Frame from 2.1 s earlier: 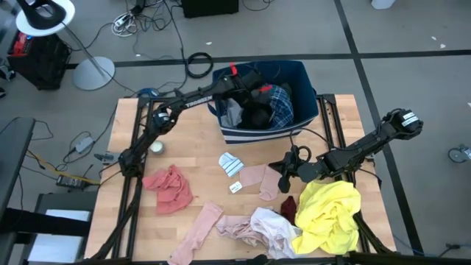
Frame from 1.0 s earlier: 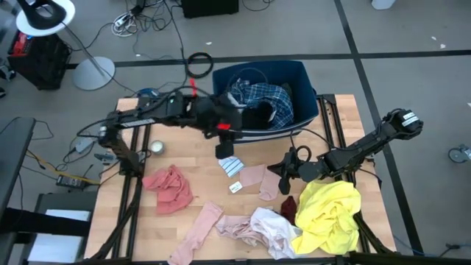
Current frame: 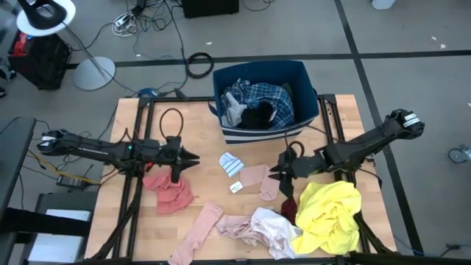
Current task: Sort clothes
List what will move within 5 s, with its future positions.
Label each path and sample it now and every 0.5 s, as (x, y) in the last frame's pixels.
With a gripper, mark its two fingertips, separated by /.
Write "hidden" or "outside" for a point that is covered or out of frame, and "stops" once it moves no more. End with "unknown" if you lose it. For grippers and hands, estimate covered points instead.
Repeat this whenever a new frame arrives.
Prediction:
yellow shirt: (327, 218) (327, 218) (327, 218) (324, 219) (316, 212) (298, 194) (275, 159) (260, 118) (259, 126) (258, 131) (258, 127)
blue striped sock: (231, 164) (231, 164) (231, 164) (231, 164) (229, 163) (225, 162) (221, 160) stops
pink sock with tag: (261, 180) (261, 180) (261, 180) (261, 180) (258, 180) (250, 178) (243, 175) (240, 171) stops
dark red cloth: (289, 211) (289, 211) (288, 210) (287, 210) (282, 209) (273, 208) (265, 207) stops
white garment: (277, 233) (277, 233) (277, 233) (276, 233) (274, 233) (268, 233) stops
crumpled pale pink garment: (241, 230) (241, 230) (241, 230) (241, 230) (238, 230) (231, 231) (225, 232) stops
robot's right gripper: (269, 177)/(270, 172) (297, 183)/(300, 176) (322, 203)/(327, 197) (317, 219)/(322, 211) (290, 198)/(290, 197) (278, 168)/(278, 167) (264, 101)/(264, 100) (291, 11)/(292, 10) (266, 93)/(268, 91) (251, 116)/(257, 112) (259, 92)/(266, 88)

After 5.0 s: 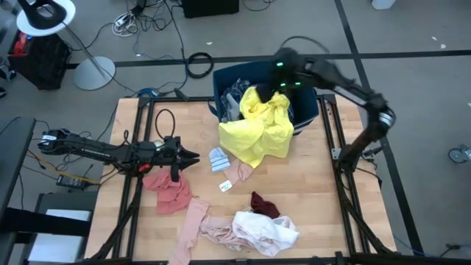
yellow shirt: (258, 127) (258, 126) (258, 126) (258, 126) (258, 125) (255, 126) (257, 91) (260, 107) stops
robot's right gripper: (259, 92)/(266, 88) (289, 110)/(297, 104) (296, 144)/(304, 138) (288, 159)/(295, 153) (270, 150)/(274, 146) (252, 133)/(252, 133) (270, 61)/(270, 61) (256, 96)/(256, 96) (244, 108)/(249, 106) (252, 92)/(256, 89) (277, 99)/(282, 95)

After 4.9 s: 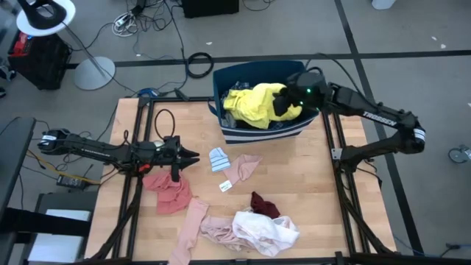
blue striped sock: (219, 159) (219, 159) (219, 159) (219, 159) (216, 160) (216, 155) (234, 125) (249, 104) (254, 104) stops
robot's left gripper: (199, 155)/(200, 159) (199, 155)/(200, 159) (199, 155)/(200, 159) (199, 155)/(200, 159) (199, 155)/(200, 160) (199, 155)/(200, 160) (199, 155)/(200, 159) (199, 155)/(200, 159) (199, 154)/(200, 159) (199, 160)/(199, 165) (183, 172)/(184, 175)
robot's right gripper: (273, 94)/(278, 90) (279, 108)/(285, 104) (262, 130)/(266, 124) (228, 164)/(232, 157) (221, 164)/(224, 159) (220, 160)/(220, 160) (243, 124)/(243, 123) (257, 106)/(260, 104) (273, 101)/(279, 96) (292, 123)/(298, 118) (291, 144)/(296, 140)

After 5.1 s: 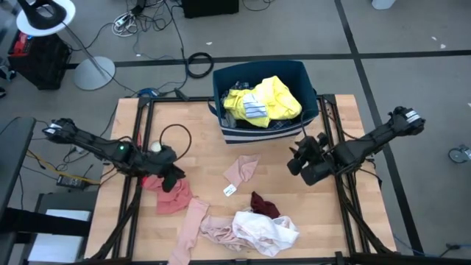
blue striped sock: (255, 106) (255, 106) (255, 106) (255, 106) (255, 106) (255, 106) (255, 106) (256, 115) (256, 120) stops
coral pink garment: (170, 190) (170, 190) (170, 190) (170, 190) (194, 172) (221, 119) (265, 87) (264, 100) (262, 107) (258, 106) (258, 106)
robot's left gripper: (184, 173)/(185, 176) (180, 172)/(183, 177) (168, 170)/(173, 175) (168, 180)/(169, 181) (188, 167)/(188, 167) (218, 106)/(218, 106) (255, 73)/(255, 73) (258, 107)/(260, 110) (257, 114)/(260, 118) (240, 104)/(243, 111) (233, 120)/(235, 129)
robot's right gripper: (290, 147)/(295, 143) (287, 153)/(292, 148) (286, 153)/(291, 148) (286, 153)/(291, 148) (286, 153)/(291, 148) (286, 149)/(291, 144) (286, 146)/(291, 142) (286, 147)/(291, 142) (286, 147)/(291, 142) (284, 150)/(289, 145) (275, 162)/(278, 156)

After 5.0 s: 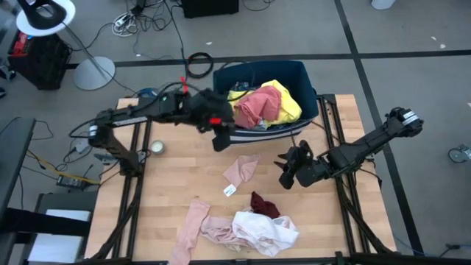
pink sock with tag: (241, 172) (241, 172) (240, 172) (231, 177) (238, 153) (261, 107) (280, 75) (288, 98) (291, 103) stops
robot's left gripper: (233, 120)/(235, 129) (204, 136)/(206, 144) (197, 153)/(199, 159) (199, 152)/(201, 159) (200, 151)/(202, 158) (200, 151)/(202, 157) (200, 150)/(202, 157) (200, 150)/(202, 157) (200, 150)/(202, 157) (196, 164)/(198, 170) (195, 188)/(196, 195)
robot's right gripper: (275, 162)/(278, 156) (262, 173)/(264, 167) (244, 177)/(246, 171) (235, 173)/(235, 172) (236, 135)/(236, 135) (268, 44)/(268, 44) (280, 70)/(280, 70) (271, 96)/(272, 95) (270, 108)/(276, 104) (278, 95)/(284, 90) (282, 118)/(285, 112)

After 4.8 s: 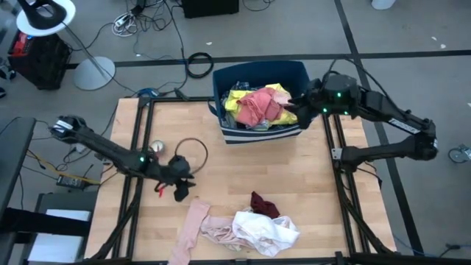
long pink sock: (189, 232) (189, 232) (190, 223) (202, 188) (224, 141) (245, 93) (246, 103) (244, 111) stops
robot's left gripper: (194, 177)/(196, 183) (195, 195)/(197, 201) (197, 196)/(197, 196) (205, 170)/(205, 170) (216, 103)/(216, 104) (237, 52)/(237, 52) (253, 93)/(253, 93) (252, 107)/(255, 110) (246, 104)/(248, 110) (233, 121)/(234, 128) (217, 132)/(218, 138)
robot's right gripper: (284, 107)/(288, 101) (282, 126)/(284, 119) (281, 140)/(283, 132) (280, 161)/(283, 153) (275, 170)/(277, 165) (268, 176)/(270, 169) (266, 174)/(269, 168) (266, 174)/(269, 168) (266, 175)/(269, 169) (269, 193)/(269, 186) (263, 202)/(262, 195)

